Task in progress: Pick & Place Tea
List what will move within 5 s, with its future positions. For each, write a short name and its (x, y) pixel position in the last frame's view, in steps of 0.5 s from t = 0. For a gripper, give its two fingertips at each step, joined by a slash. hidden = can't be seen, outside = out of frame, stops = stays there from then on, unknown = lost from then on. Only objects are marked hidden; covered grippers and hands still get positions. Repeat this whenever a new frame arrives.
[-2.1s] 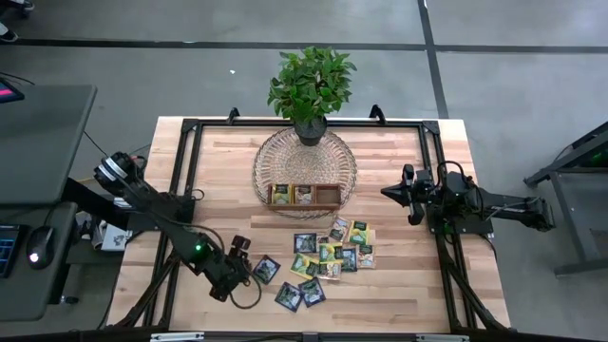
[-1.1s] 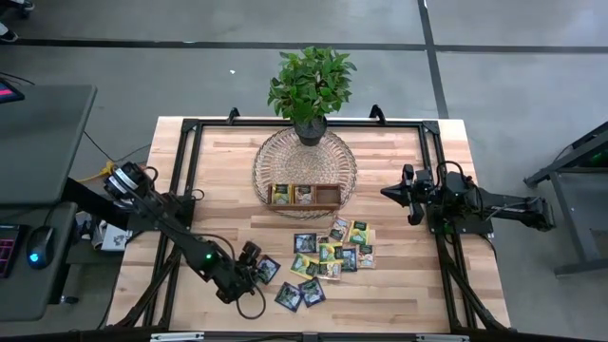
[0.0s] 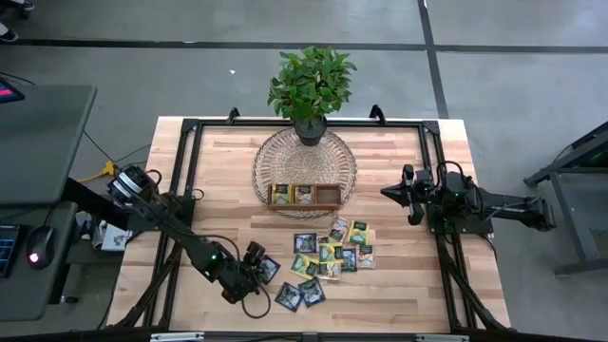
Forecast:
dark navy tea bag: (266, 270) (266, 270) (266, 271) (265, 261) (267, 262) (269, 262) hidden (279, 249) (288, 236) (291, 227) (293, 220)
robot's left gripper: (265, 269)/(259, 279) (263, 271)/(260, 278) (260, 276)/(260, 276) (263, 271)/(263, 271) (270, 271)/(270, 271) (270, 265)/(270, 265) (270, 264)/(270, 264) (279, 249)/(279, 249) (295, 228)/(295, 228) (296, 217)/(296, 217) (296, 209)/(296, 209)
robot's right gripper: (381, 192)/(381, 192) (381, 192)/(381, 192) (381, 192)/(381, 192) (381, 192)/(381, 192) (381, 192)/(381, 192) (381, 192)/(381, 192) (381, 192)/(381, 192) (381, 193)/(381, 193) (377, 200)/(377, 200) (366, 208)/(366, 208) (333, 222)/(333, 222)

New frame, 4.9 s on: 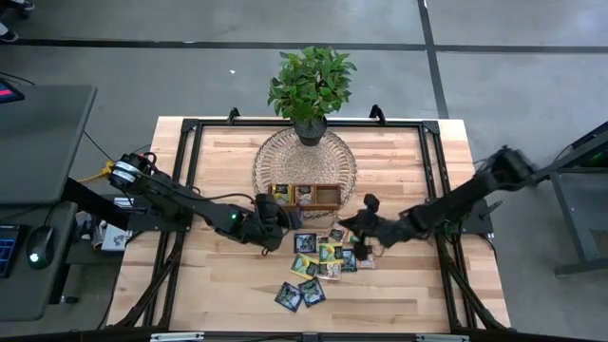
dark navy tea bag: (293, 220) (293, 220) (293, 220) (293, 221) (293, 221) (295, 222) (297, 222) (298, 223) (298, 223) (300, 224) (311, 225)
robot's left gripper: (297, 210)/(297, 210) (296, 209)/(296, 209) (297, 213)/(297, 213) (297, 213)/(297, 213) (298, 213)/(298, 213) (303, 211)/(303, 211) (304, 213)/(304, 213) (306, 215)/(306, 215) (306, 215)/(306, 215) (308, 215)/(309, 215) (287, 200)/(296, 205)
robot's right gripper: (338, 224)/(338, 224) (305, 245)/(305, 245) (299, 240)/(300, 237) (297, 243)/(302, 230) (295, 234)/(301, 221) (296, 225)/(302, 212) (296, 230)/(303, 217) (296, 228)/(302, 217) (299, 224)/(300, 222) (298, 226)/(298, 226) (308, 227)/(308, 227)

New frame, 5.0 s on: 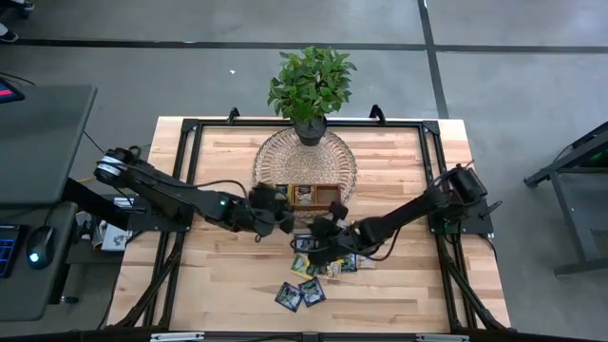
dark navy tea bag: (311, 225) (330, 219) (337, 207) (330, 196) (329, 195) stops
robot's left gripper: (287, 200)/(296, 205) (269, 192)/(276, 201) (266, 205)/(270, 213) (266, 207)/(269, 215) (266, 207)/(269, 215) (266, 207)/(269, 215) (266, 207)/(269, 215) (266, 207)/(269, 215) (266, 208)/(269, 216) (266, 210)/(269, 218) (276, 221)/(278, 230)
robot's right gripper: (308, 227)/(308, 227) (328, 224)/(328, 224) (338, 205)/(338, 205) (334, 188)/(334, 188) (334, 190)/(334, 190) (335, 190)/(335, 190) (334, 189)/(334, 189) (336, 190)/(336, 190) (336, 189)/(336, 189) (335, 191)/(336, 184) (336, 203)/(337, 195)

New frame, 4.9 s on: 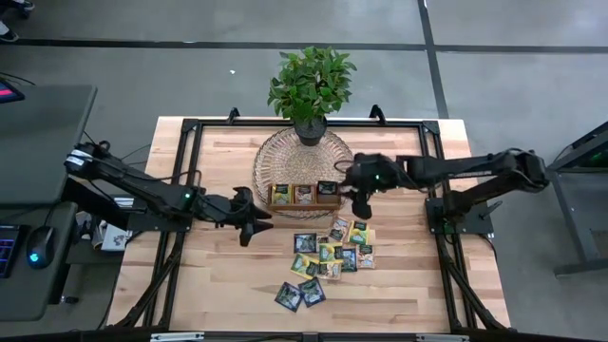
robot's left gripper: (273, 218)/(275, 226) (288, 234)/(290, 241) (296, 243)/(299, 250) (297, 244)/(302, 250) (296, 243)/(301, 248) (295, 243)/(301, 248) (295, 242)/(301, 248) (296, 242)/(302, 248) (296, 244)/(301, 250) (299, 245)/(302, 252) (291, 236)/(295, 243)
robot's right gripper: (337, 196)/(337, 188) (331, 222)/(333, 216) (318, 235)/(323, 232) (318, 238)/(323, 236) (314, 241)/(319, 239) (312, 241)/(317, 239) (312, 239)/(317, 237) (313, 241)/(315, 240) (313, 243)/(313, 243) (310, 247)/(310, 247) (319, 234)/(319, 234)

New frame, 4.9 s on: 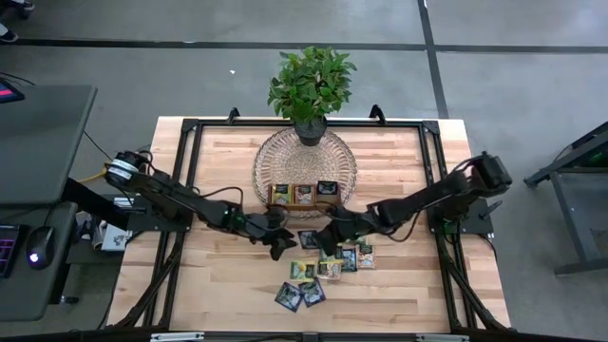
dark navy tea bag: (309, 239) (329, 219) (336, 197) hidden hidden hidden (327, 191) stops
robot's left gripper: (295, 237)/(298, 244) (278, 229)/(282, 236) (268, 222)/(269, 228) (266, 220)/(266, 227) (266, 221)/(266, 227) (266, 221)/(266, 228) (265, 225)/(265, 232) (258, 246)/(257, 253) (253, 265)/(252, 273) (267, 280)/(267, 288) (271, 288)/(272, 295)
robot's right gripper: (314, 237)/(314, 237) (332, 215)/(332, 215) (341, 195)/(341, 195) (332, 185)/(332, 185) (331, 187)/(331, 187) (333, 189)/(332, 185) (333, 195)/(333, 188) (317, 233)/(317, 233) (304, 271)/(304, 271) (299, 294)/(299, 294) (298, 302)/(298, 302)

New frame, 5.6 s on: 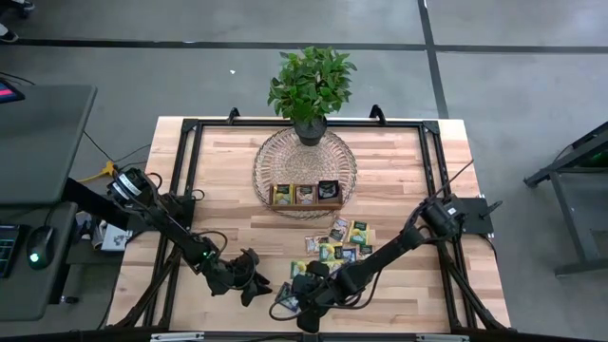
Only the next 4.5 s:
dark navy tea bag: (289, 296) (287, 300) (285, 303) (282, 295) (281, 293) (280, 293) (280, 290) (281, 283) (284, 276) (285, 273)
robot's left gripper: (270, 285)/(273, 292) (270, 285)/(273, 292) (267, 289)/(272, 293) (266, 285)/(272, 289) (269, 289)/(275, 293) (272, 289)/(273, 290) (272, 289)/(272, 289) (275, 287)/(275, 287) (277, 280)/(277, 280) (283, 279)/(283, 279)
robot's right gripper: (298, 301)/(298, 301) (301, 307)/(301, 307) (298, 303)/(298, 303) (295, 296)/(295, 296) (290, 291)/(290, 291) (289, 290)/(289, 290) (288, 289)/(288, 289) (287, 277)/(287, 275) (290, 278)/(291, 268) (286, 276)/(287, 266)

